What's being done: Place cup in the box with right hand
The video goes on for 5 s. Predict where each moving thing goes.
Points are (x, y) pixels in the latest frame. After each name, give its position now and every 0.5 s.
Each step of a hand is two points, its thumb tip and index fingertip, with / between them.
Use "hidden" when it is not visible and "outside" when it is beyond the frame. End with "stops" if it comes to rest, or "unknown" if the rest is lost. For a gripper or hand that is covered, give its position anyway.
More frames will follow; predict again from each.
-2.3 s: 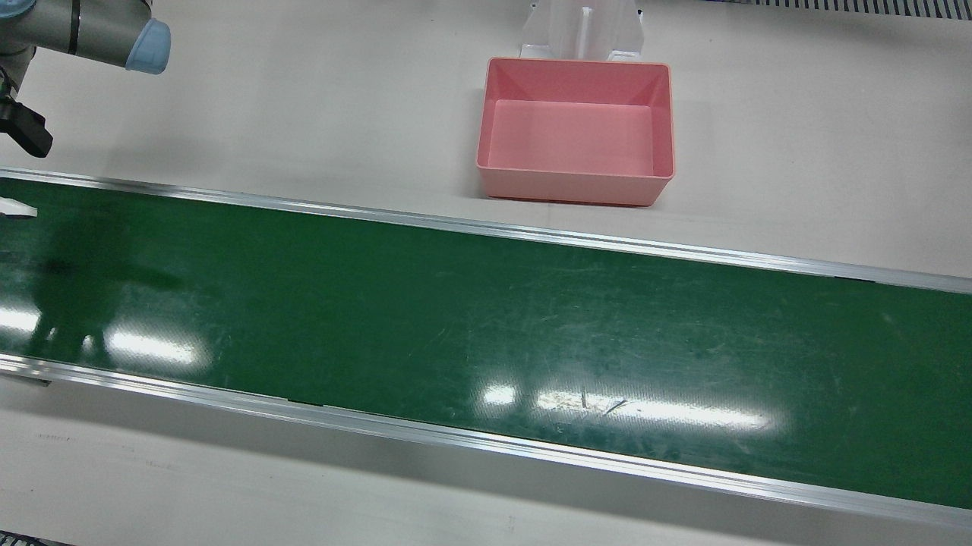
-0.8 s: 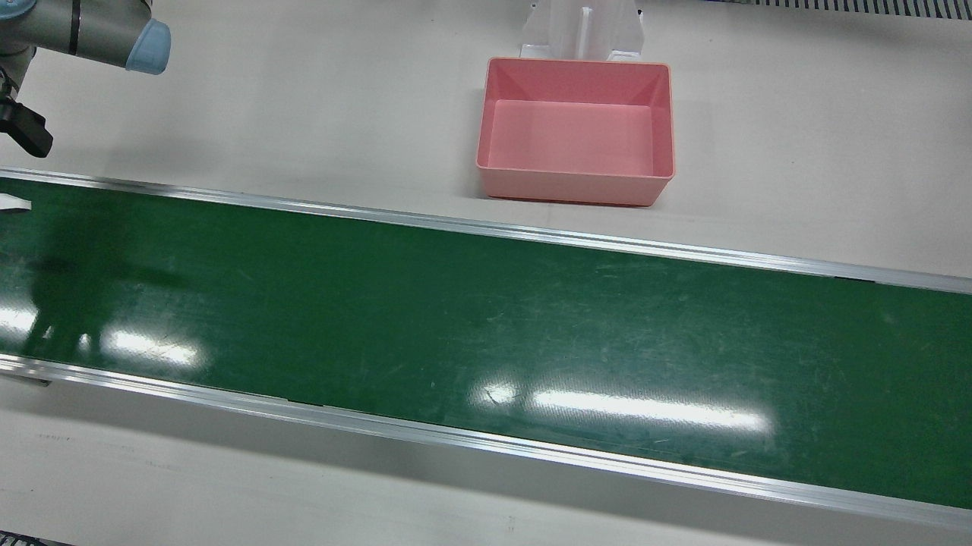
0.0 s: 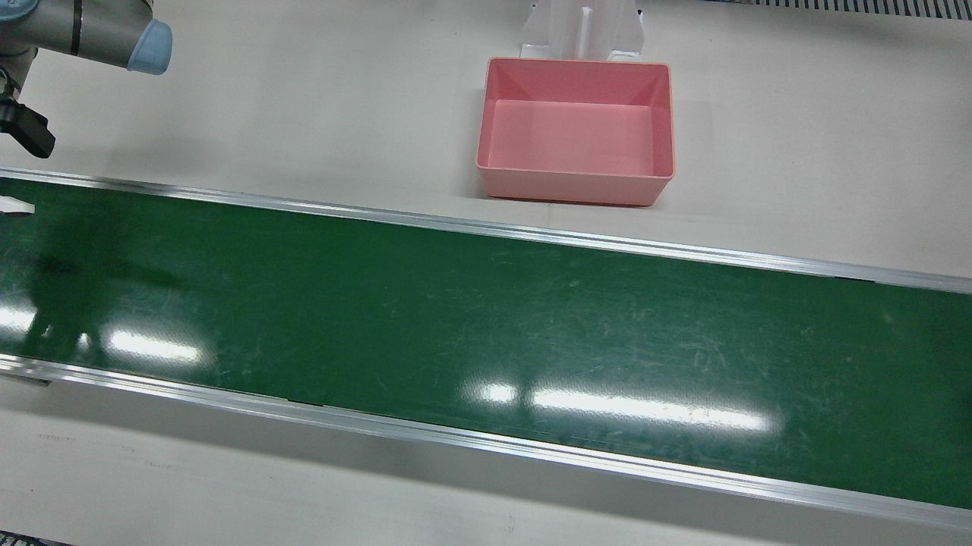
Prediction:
blue plastic cup: hidden hidden hidden (801, 362) (715, 350) (638, 339) (560, 327) (482, 317) (405, 307) (328, 297) (260, 289)
five-fingered robot hand: (33, 209)/(0, 314) (39, 211)/(0, 316) (45, 213)/(0, 318) (51, 214)/(0, 320) (58, 214)/(0, 321) (58, 210)/(0, 317) (59, 207)/(0, 313) (78, 212)/(10, 319) (98, 219)/(22, 327) (119, 225)/(33, 334) (133, 224)/(48, 335)

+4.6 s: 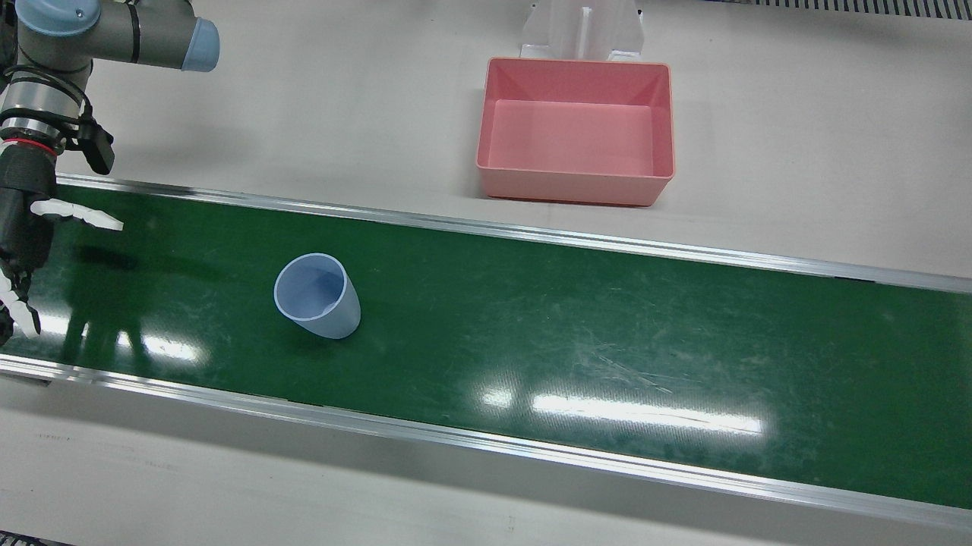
blue plastic cup: (317, 296) (251, 287) (185, 279) (132, 269) (96, 258) (206, 198) (357, 124) (483, 66) (541, 62) (545, 103) (552, 137)
five-fingered robot hand: (121, 226)/(35, 335) (134, 224)/(50, 335) (146, 224)/(63, 336) (146, 232)/(82, 326) (137, 246)/(113, 301) (228, 182)/(243, 243) (347, 97)/(399, 175) (466, 39)/(523, 113) (538, 19)/(583, 87) (562, 24)/(596, 93) (557, 38)/(579, 108)

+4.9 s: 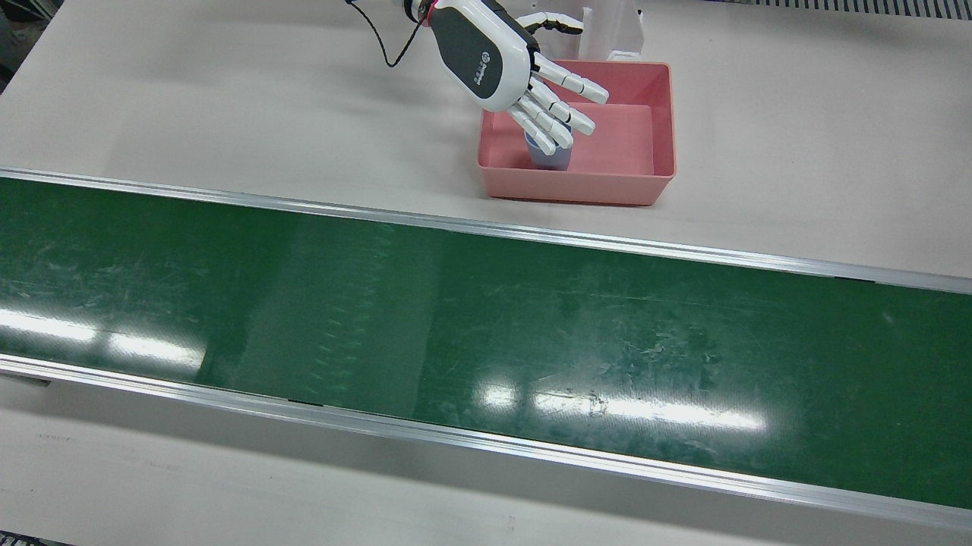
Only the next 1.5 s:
blue plastic cup: (548, 138) (571, 130) (593, 121) (616, 113)
five-fingered robot hand: (582, 27)/(606, 99) (426, 95)/(437, 154) (271, 162)/(269, 209) (116, 229)/(100, 265)

